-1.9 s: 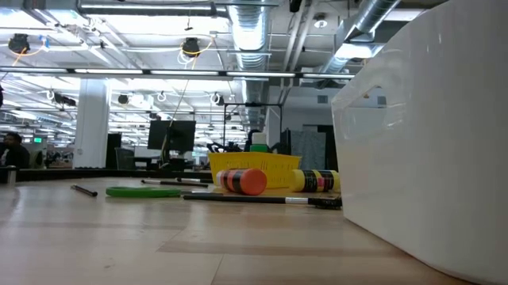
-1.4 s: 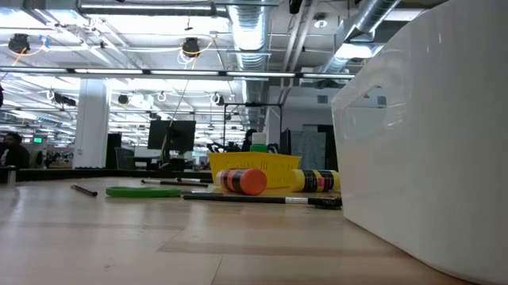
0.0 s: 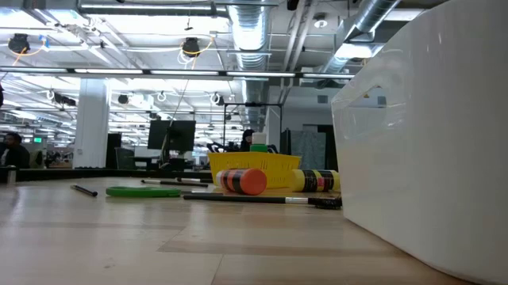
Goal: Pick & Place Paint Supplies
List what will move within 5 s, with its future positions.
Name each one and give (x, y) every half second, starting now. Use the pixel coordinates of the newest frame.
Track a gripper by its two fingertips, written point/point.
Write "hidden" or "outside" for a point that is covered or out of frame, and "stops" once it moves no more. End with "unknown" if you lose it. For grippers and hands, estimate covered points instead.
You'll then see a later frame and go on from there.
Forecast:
purple paint bottle: hidden hidden hidden (238, 1) (229, 33) (246, 58) (266, 73) (279, 92) (276, 106) (265, 122) (262, 135)
robot's left gripper: outside outside outside outside (216, 23)/(216, 13) (236, 51)/(235, 43) (257, 62)/(257, 55) (273, 79)/(275, 74) (269, 84)/(275, 79) (259, 105)/(266, 102) (252, 122)/(260, 119)
robot's right gripper: outside outside outside outside outside/(290, 20) outside/(326, 21) outside/(351, 7) outside/(355, 5) outside/(351, 3) outside/(350, 4) outside/(347, 1)

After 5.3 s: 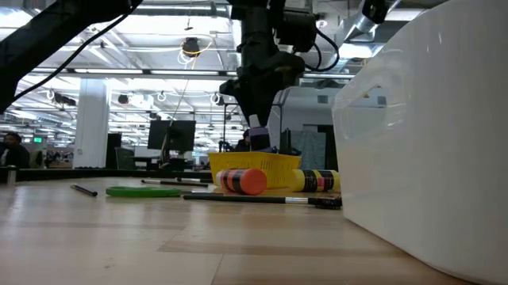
purple paint bottle: (260, 142) (261, 145) (254, 146) (244, 151) (239, 157) stops
robot's left gripper: (253, 128)/(261, 126) (255, 129)/(263, 127) (241, 129)/(248, 128) (239, 133)/(245, 132) (235, 141)/(241, 141) (235, 142)/(243, 142) (243, 117)/(252, 115) (236, 39)/(239, 31) (216, 15)/(216, 6) (206, 22)/(204, 12) (196, 31)/(192, 24)
robot's right gripper: outside/(346, 1) outside outside outside outside outside outside outside/(359, 10) (354, 61)/(342, 72) (338, 121)/(323, 133) (334, 158)/(324, 167)

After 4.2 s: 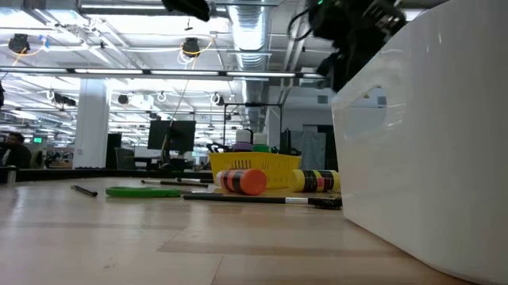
yellow paint bottle: (319, 180) (319, 180) (319, 180) (319, 180) (319, 180) (314, 155) (296, 175) (288, 181) (295, 181) stops
robot's left gripper: (208, 22)/(208, 14) (201, 27)/(197, 18) (196, 31)/(191, 24) (196, 31)/(191, 25) (197, 31)/(192, 24) (196, 31)/(192, 24) outside outside outside outside outside
robot's right gripper: (345, 91)/(332, 102) (333, 134)/(319, 146) (324, 157)/(316, 161) (332, 185)/(321, 184) (335, 198)/(325, 196) (340, 179)/(331, 182) (309, 64)/(305, 71) (326, 96)/(319, 100) (328, 160)/(311, 167) (330, 187)/(314, 191) (327, 188)/(316, 191)

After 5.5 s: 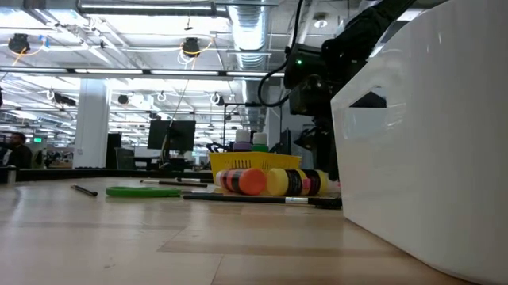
yellow paint bottle: (301, 182) (298, 182) (309, 149) (296, 54) (293, 13) (295, 9) (295, 6) (291, 2) hidden hidden hidden
robot's left gripper: outside outside outside outside outside outside (282, 1)/outside outside outside outside outside
robot's right gripper: (330, 188)/(318, 191) (337, 208)/(327, 211) (348, 162)/(339, 166) (318, 60)/(316, 66) (316, 36)/(314, 43) (317, 33)/(315, 40) (316, 31)/(313, 38) outside/(301, 15) outside outside outside

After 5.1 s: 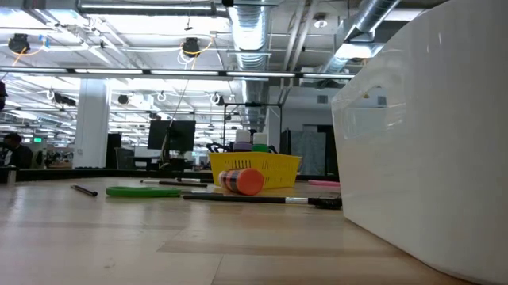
yellow paint bottle: hidden hidden (309, 2) (292, 35) (269, 83) (271, 96) (271, 99) (270, 116) (269, 133) (285, 149) (290, 158)
yellow plastic basket: (255, 169) (255, 169) (255, 169) (255, 169) (255, 169) (255, 169) (255, 169) (255, 169) (255, 169) (261, 170) (268, 170)
green paint bottle: (260, 158) (260, 158) (260, 158) (260, 158) (260, 158) (260, 158) (260, 158) (260, 158) (260, 158) (265, 159) (270, 159)
robot's left gripper: outside outside outside outside (189, 9)/(197, 3) (178, 11)/(187, 8) stops
robot's right gripper: outside outside outside (294, 23)/(291, 31) (277, 75)/(280, 81) (277, 88)/(283, 93) (276, 86)/(282, 92) (274, 101)/(280, 107) (274, 124)/(279, 128) (293, 145)/(298, 148) (293, 147)/(297, 150)

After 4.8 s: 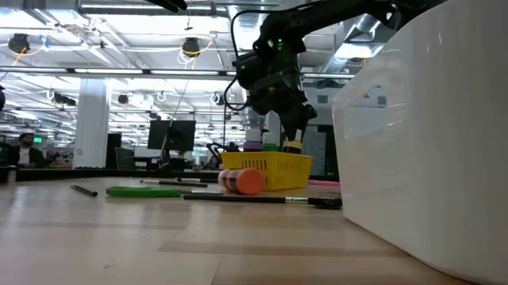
orange paint bottle: (241, 181) (241, 181) (241, 181) (241, 181) (241, 181) (241, 181) (241, 181) (235, 181) (227, 181) (214, 181) (218, 181)
robot's left gripper: (178, 11)/(186, 9) (178, 11)/(186, 9) (178, 11)/(186, 9) (181, 14)/(187, 10) (156, 49)/(169, 33) (190, 106)/(220, 79) (246, 139)/(275, 107) (250, 157)/(274, 133) (236, 167)/(263, 144) (185, 145)/(213, 126) (194, 184)/(226, 168)
robot's right gripper: (292, 147)/(297, 150) (291, 146)/(298, 150) (289, 127)/(299, 134) (299, 64)/(304, 74) (318, 19)/(321, 31) outside/(335, 10) outside outside outside outside outside

